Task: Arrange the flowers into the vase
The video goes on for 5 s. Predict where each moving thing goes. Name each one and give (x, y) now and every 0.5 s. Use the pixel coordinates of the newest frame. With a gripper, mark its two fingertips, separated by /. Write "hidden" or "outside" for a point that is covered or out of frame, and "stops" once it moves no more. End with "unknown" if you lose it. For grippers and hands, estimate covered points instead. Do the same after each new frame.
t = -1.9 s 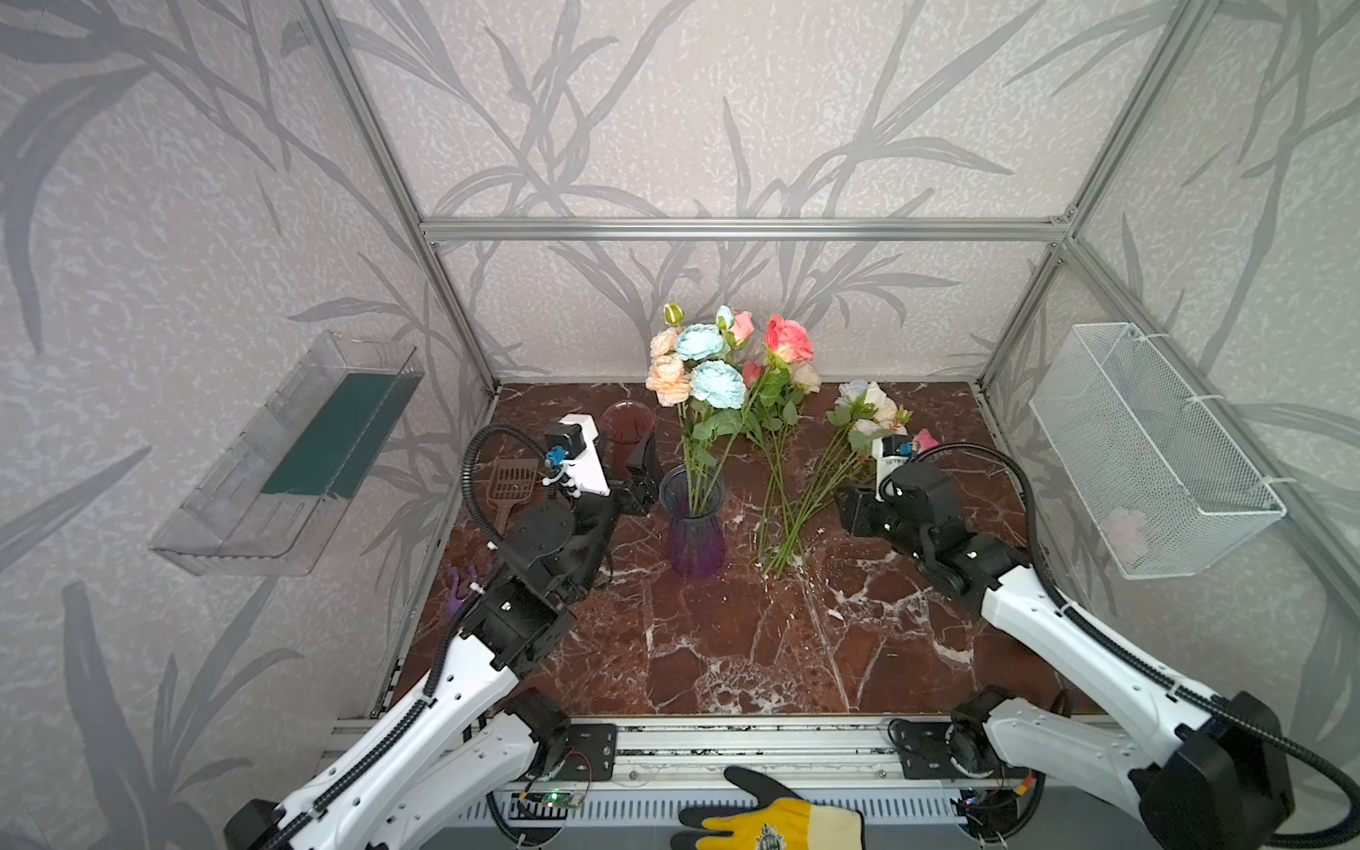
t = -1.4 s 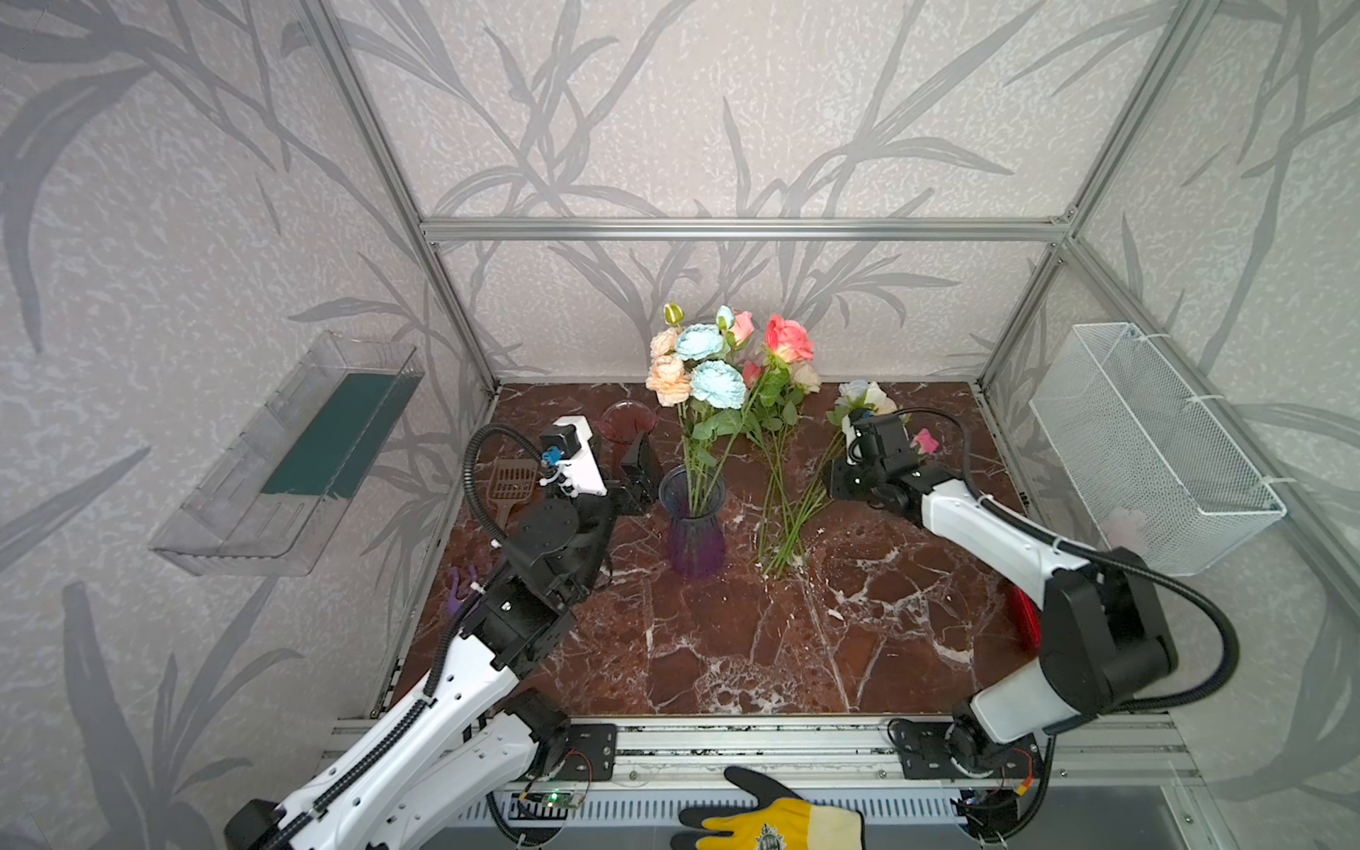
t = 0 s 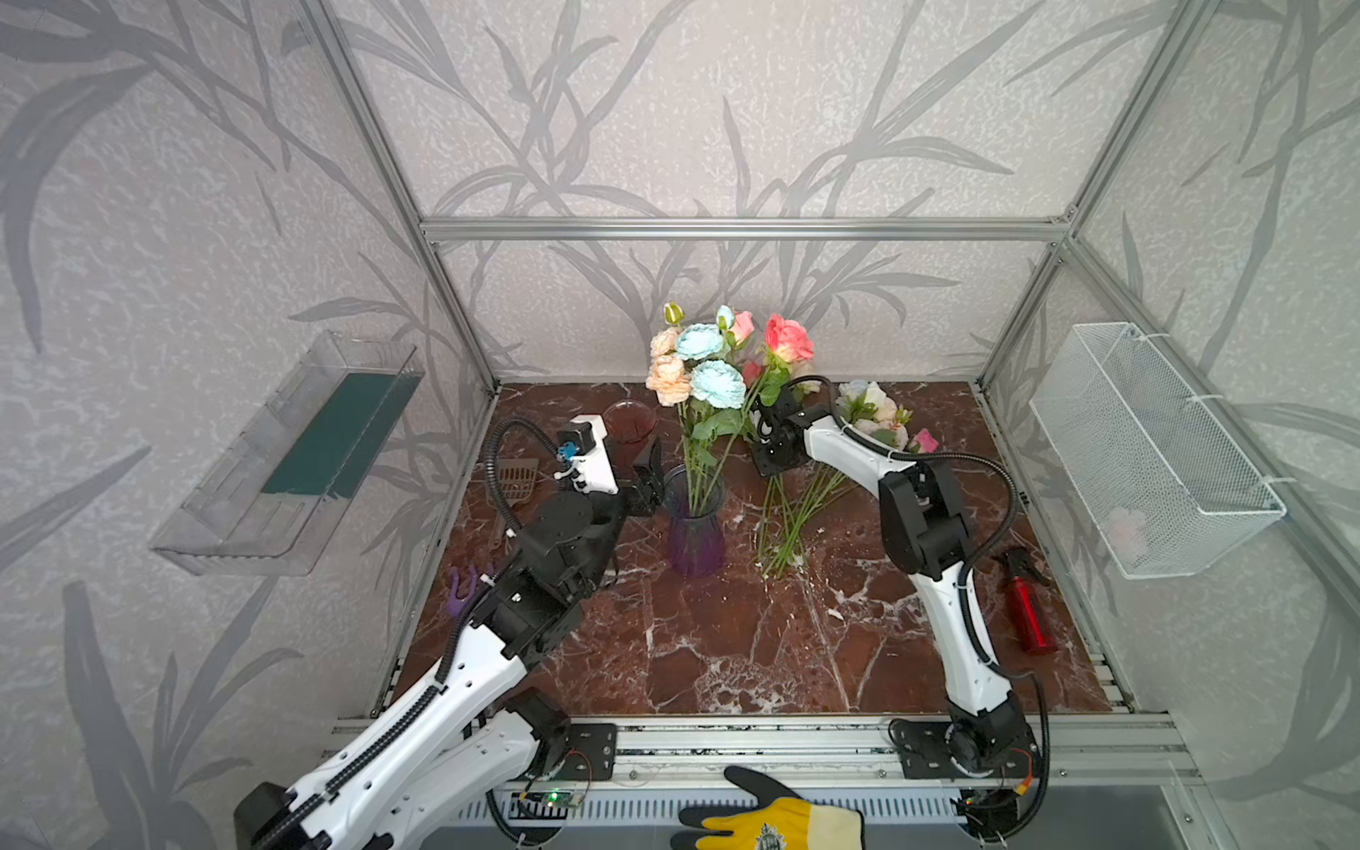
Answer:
pale blue-white rose: (778, 440) (781, 428) (814, 421) (872, 418) (868, 424) (834, 430) (826, 422) (817, 413) (808, 403) (733, 358) (662, 319)
left gripper: (616, 440)/(657, 438) (619, 441)/(659, 439) (649, 446)/(685, 448) (711, 460)/(738, 472) (778, 496)/(797, 519) (805, 518)/(819, 538) (805, 521)/(815, 535) (801, 520)/(809, 529) (795, 515)/(800, 521) (747, 470)/(753, 473) (696, 422)/(702, 424)
right gripper: (759, 461)/(773, 465) (772, 447)/(781, 449) (810, 448)/(816, 449) (863, 462)/(869, 462) (848, 481)/(855, 480) (817, 496)/(823, 494) (809, 492)/(815, 490) (804, 493)/(813, 485) (802, 496)/(815, 479) (835, 493)/(859, 475) (862, 497)/(889, 480)

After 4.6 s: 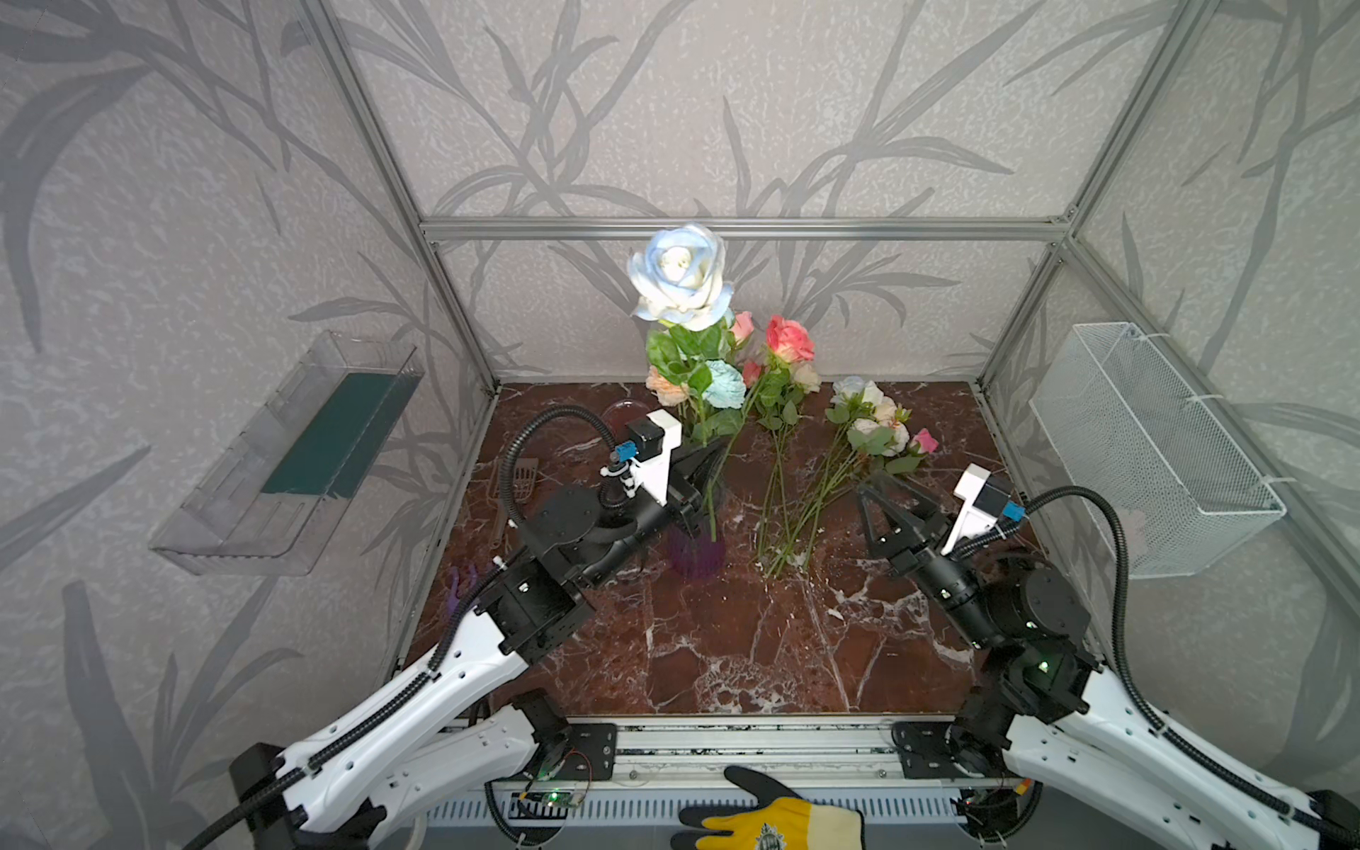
pale blue-white rose: (686, 331) (653, 314) (659, 344) (692, 403) (708, 427) stops
left gripper: (718, 442)/(725, 444) (688, 415)/(694, 417) (682, 436)/(688, 438) (690, 449)/(702, 453) (660, 456)/(688, 465) (587, 449)/(619, 451) (593, 433)/(632, 427) (601, 433)/(642, 427) stops
right gripper: (858, 491)/(888, 474) (863, 499)/(890, 482) (863, 508)/(886, 491) (855, 508)/(880, 494) (849, 506)/(876, 494) (828, 478)/(851, 474) (792, 479)/(811, 483) (780, 487)/(801, 491) (785, 488)/(801, 492) (788, 488)/(799, 492) (782, 475)/(790, 479)

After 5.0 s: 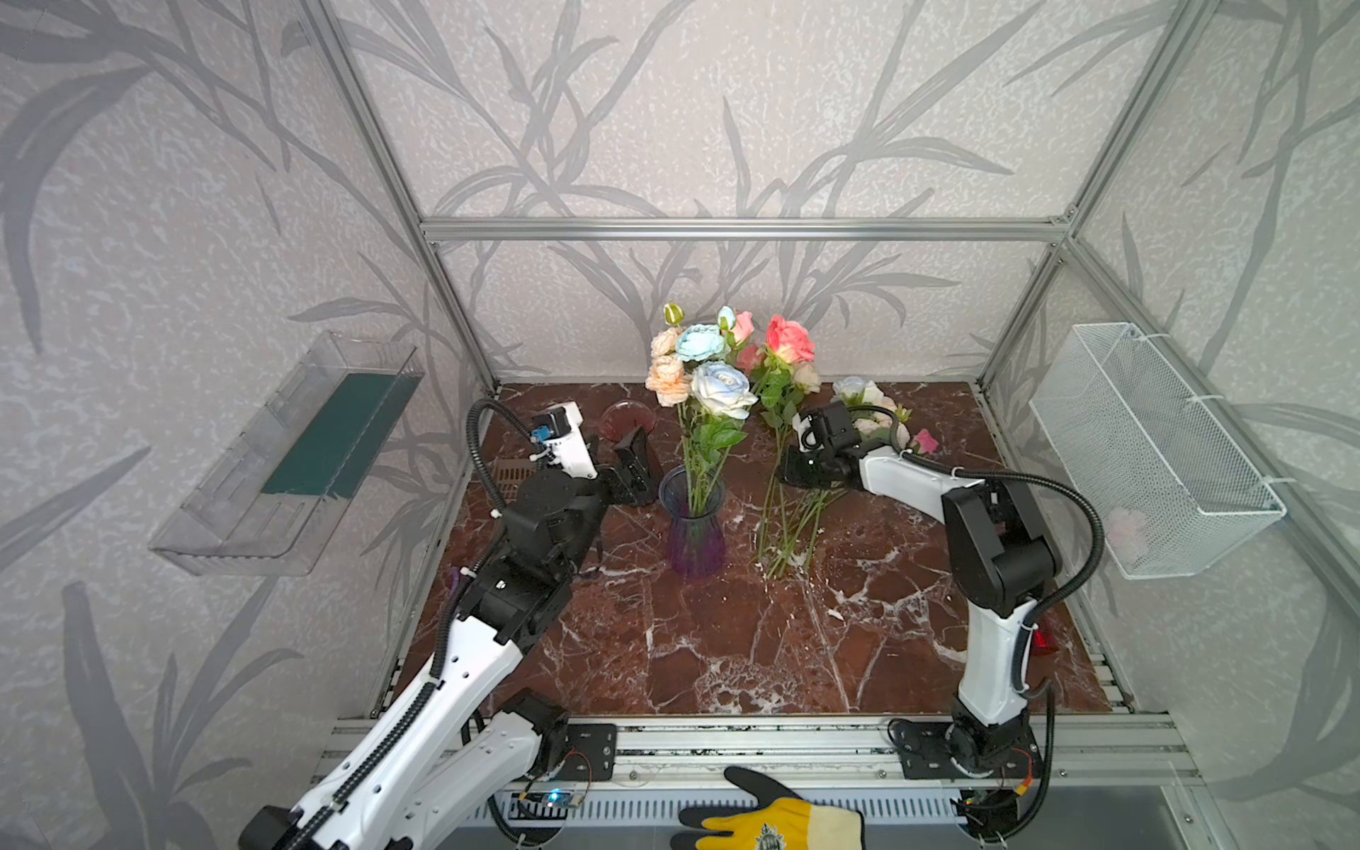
coral pink rose: (769, 410) (811, 368) (913, 321) (802, 325) (689, 335) (656, 339) (643, 343) (573, 274) (593, 269) (615, 293) (634, 337)
left gripper: (603, 433)/(644, 427) (624, 428)/(662, 427) (671, 432)/(698, 449) (703, 442)/(723, 469) (712, 448)/(729, 478) (717, 459)/(725, 471) (718, 461)/(723, 466) (675, 403)/(681, 407) (663, 384)/(670, 388) (659, 392)/(665, 396) (657, 415)/(669, 419)
right gripper: (780, 476)/(788, 480) (805, 466)/(812, 467) (858, 469)/(865, 469) (799, 507)/(805, 506) (739, 529)/(745, 526) (720, 531)/(726, 529) (713, 538)/(733, 516) (783, 518)/(812, 500) (826, 518)/(856, 502) (844, 518)/(873, 504) (843, 518)/(873, 504)

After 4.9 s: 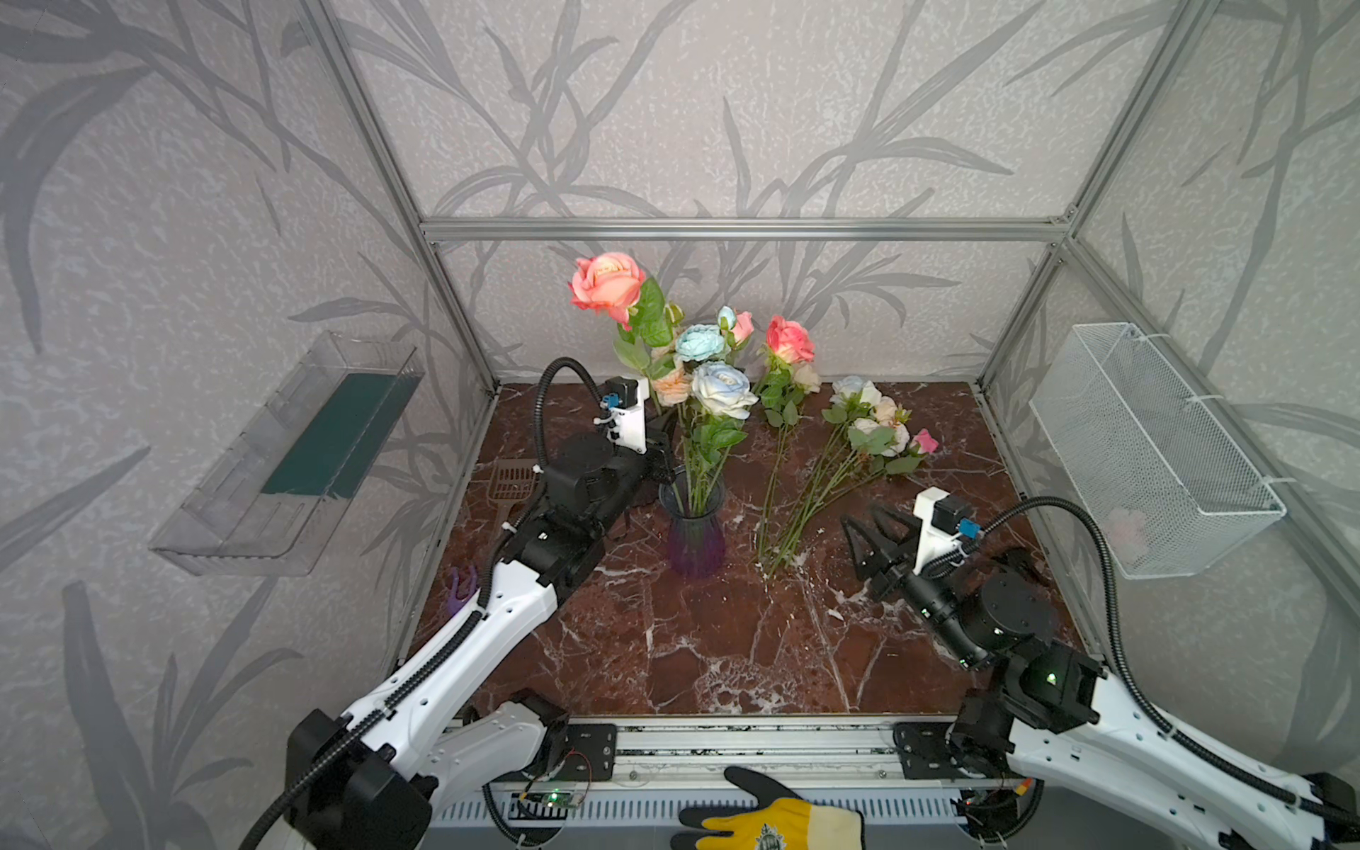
coral pink rose: (633, 327) (635, 376) stops
white rose: (846, 450) (846, 450) (846, 450) (846, 450) (846, 450) (846, 450) (841, 447) (836, 427) (847, 395) (866, 360) (864, 311)
left gripper: (659, 412)/(665, 416) (650, 425)/(682, 431) (613, 470)/(650, 477) (587, 508)/(625, 513) (585, 527)/(618, 528) (590, 528)/(623, 528) (593, 525)/(627, 525) (591, 521)/(625, 521) (589, 517)/(624, 517) (593, 511)/(629, 513) (597, 506)/(633, 510)
right gripper: (844, 518)/(873, 504) (839, 518)/(871, 504) (839, 496)/(865, 488) (834, 476)/(855, 473) (824, 459)/(843, 460) (820, 449)/(838, 453) (820, 450)/(833, 454) (823, 440)/(830, 443) (831, 428)/(837, 429) (835, 418)/(842, 418) (813, 385)/(819, 385)

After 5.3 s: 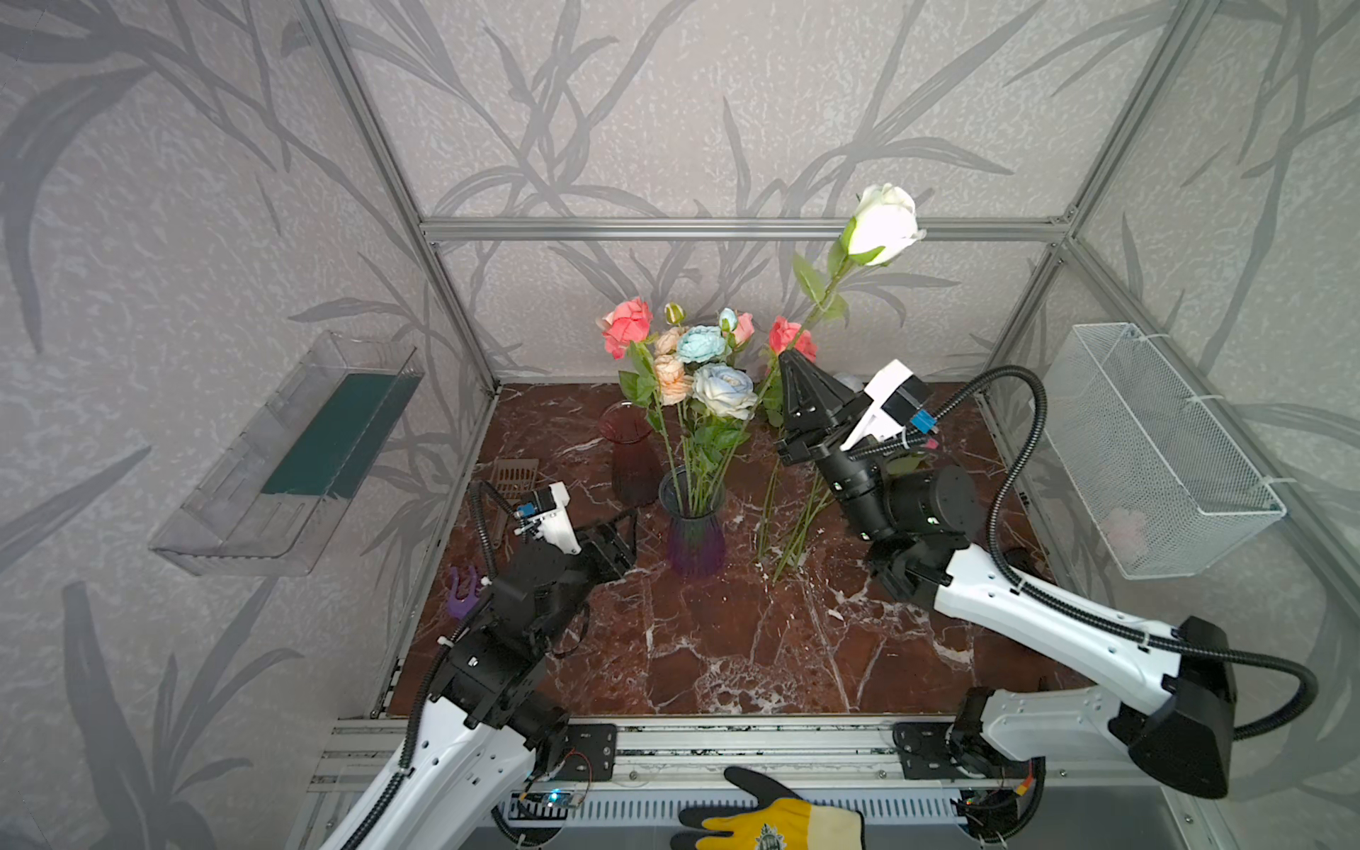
pale blue-white rose: (714, 427) (714, 427) (714, 427) (714, 427) (714, 427) (714, 427) (715, 427) (720, 427) (722, 424) (733, 406) (750, 379)
coral pink rose: (642, 372) (642, 372) (642, 372) (642, 372) (642, 372) (642, 372) (642, 372) (642, 372) (641, 371) (645, 363) (667, 339)
white rose: (842, 276) (801, 287) (769, 351) (764, 385) (769, 391) (752, 412) (768, 426) (791, 439) (794, 438) (803, 418) (817, 396)
purple glass vase: (693, 523) (693, 523) (693, 523) (693, 523) (693, 523) (693, 523) (693, 523) (693, 523) (694, 521) (705, 511) (720, 485)
left gripper: (597, 506)/(633, 510) (593, 506)/(629, 510) (596, 507)/(632, 510) (600, 510)/(635, 513) (604, 517)/(637, 519) (606, 521)/(638, 523) (613, 528)/(644, 531) (642, 561)/(670, 566) (672, 565)/(701, 575) (684, 549)/(714, 559) (699, 522)/(728, 531)
right gripper: (780, 353)/(786, 353) (757, 357)/(763, 357) (740, 406)/(746, 404) (724, 443)/(731, 441) (722, 457)/(728, 455) (721, 444)/(729, 442) (722, 463)/(737, 455) (744, 491)/(771, 477) (780, 534)/(806, 524) (792, 536)/(818, 527) (801, 540)/(827, 529)

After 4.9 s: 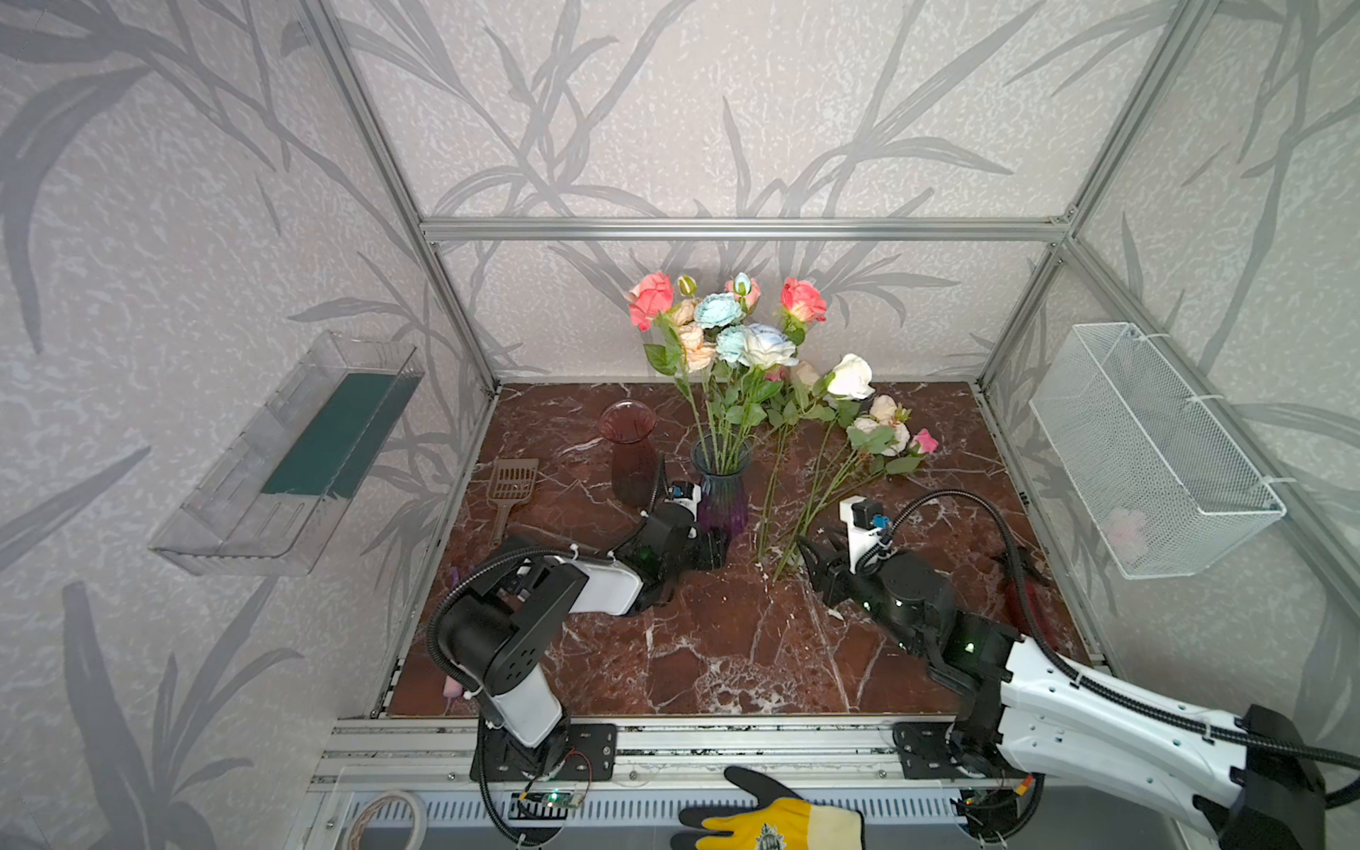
pale blue-white rose: (750, 382) (749, 366) (749, 350) stops
coral pink rose: (667, 342) (668, 327) (669, 313) stops
white rose: (818, 399) (814, 382) (810, 364) (808, 353) stops
purple glass vase: (720, 489) (720, 471) (720, 453) stops
dark red glass vase: (633, 455) (633, 455) (633, 455) (633, 455) (633, 455) (633, 455) (630, 458) (642, 480) (686, 548) (710, 567) (713, 562)
left gripper: (699, 525)/(729, 533) (696, 511)/(725, 520) (693, 497)/(721, 507) (682, 497)/(710, 508) (629, 435)/(646, 455) (604, 404)/(614, 425) (608, 417)/(615, 429) (620, 445)/(626, 453) (661, 514)/(667, 523) (687, 530)/(694, 538) (693, 518)/(699, 533)
right gripper: (799, 540)/(824, 529) (810, 540)/(838, 529) (822, 540)/(851, 529) (829, 540)/(858, 529) (827, 533)/(856, 526) (834, 527)/(861, 523) (843, 525)/(870, 521) (849, 514)/(876, 511) (837, 493)/(858, 492) (812, 471)/(831, 474) (806, 466)/(824, 470)

